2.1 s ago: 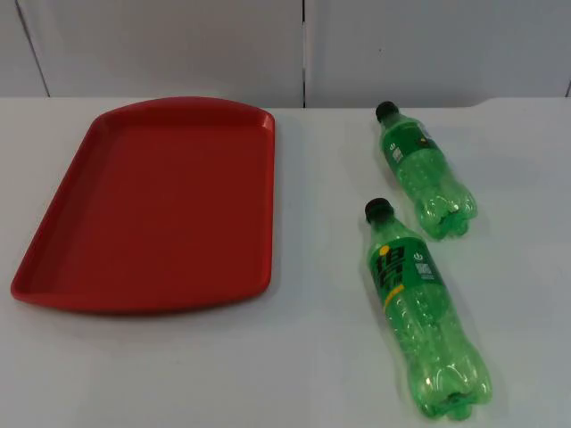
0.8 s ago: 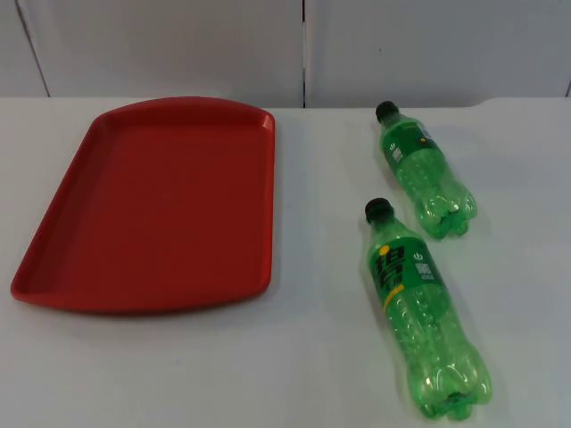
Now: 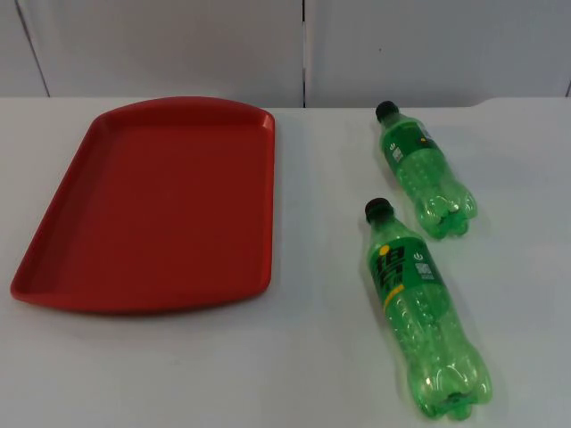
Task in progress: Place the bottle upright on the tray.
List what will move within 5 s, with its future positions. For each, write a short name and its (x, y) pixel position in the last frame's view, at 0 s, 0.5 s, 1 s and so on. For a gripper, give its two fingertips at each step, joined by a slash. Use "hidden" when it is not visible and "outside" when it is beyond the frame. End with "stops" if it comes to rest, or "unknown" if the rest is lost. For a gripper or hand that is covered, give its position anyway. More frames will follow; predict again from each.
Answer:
robot's left gripper: outside outside outside/(54, 71) (92, 131)/(182, 117) (228, 131)/(323, 112) (312, 180)/(414, 173) (336, 212)/(440, 205) (369, 223)/(469, 223) (362, 260)/(452, 254) (375, 273)/(461, 261) (374, 296)/(459, 288)

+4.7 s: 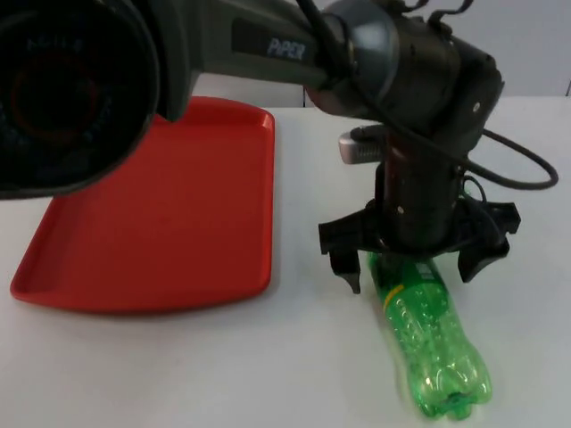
green soda bottle: (426, 316) (426, 316) (426, 316) (433, 277) (439, 238) hidden hidden hidden hidden hidden hidden
robot's left gripper: (376, 284)/(461, 274) (379, 294)/(463, 284) (389, 291)/(461, 282) (403, 292)/(447, 286) (412, 232)/(459, 226) outside outside outside outside outside outside

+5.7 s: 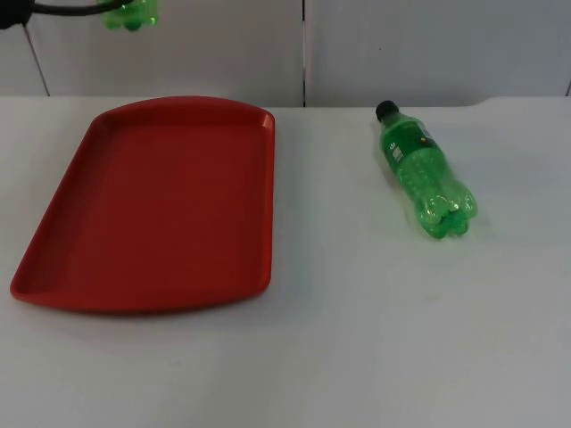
green soda bottle: (128, 4) (138, 26) (133, 53) (124, 76) (125, 81) (126, 85) (127, 89) stops
robot's left gripper: outside outside (103, 23)/(139, 28) (110, 54)/(144, 60) (117, 61)/(150, 67) (115, 74)/(175, 88) (114, 77)/(176, 90) (107, 105)/(169, 116) (97, 112)/(162, 125) (77, 102)/(147, 116) (55, 51)/(131, 65)

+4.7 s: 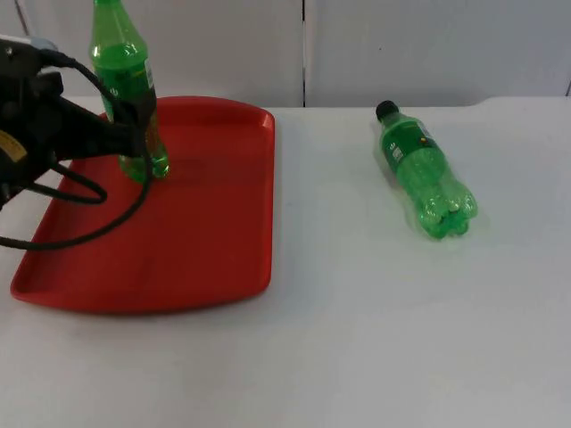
robot's left gripper: (64, 79)/(138, 94) (33, 28)/(113, 41) outside outside outside outside outside outside outside stops

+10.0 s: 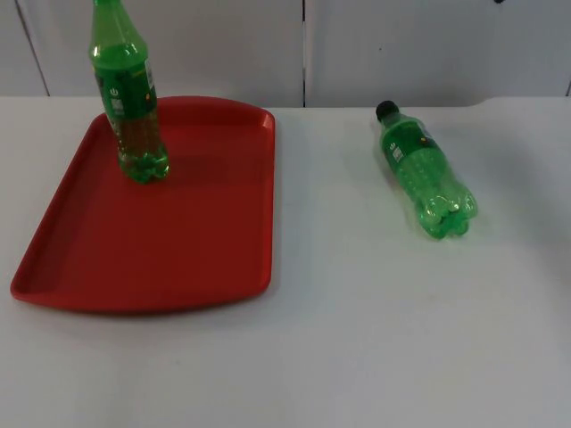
green soda bottle: (425, 173) (425, 173) (425, 173) (425, 173) (425, 173) (422, 171) (403, 94) (385, 17) hidden hidden hidden
robot's right gripper: outside (424, 42)/(491, 49) (397, 134)/(458, 143) (387, 148)/(445, 158) (368, 151)/(425, 158) (388, 155)/(418, 158) (397, 101)/(429, 104) outside outside outside outside

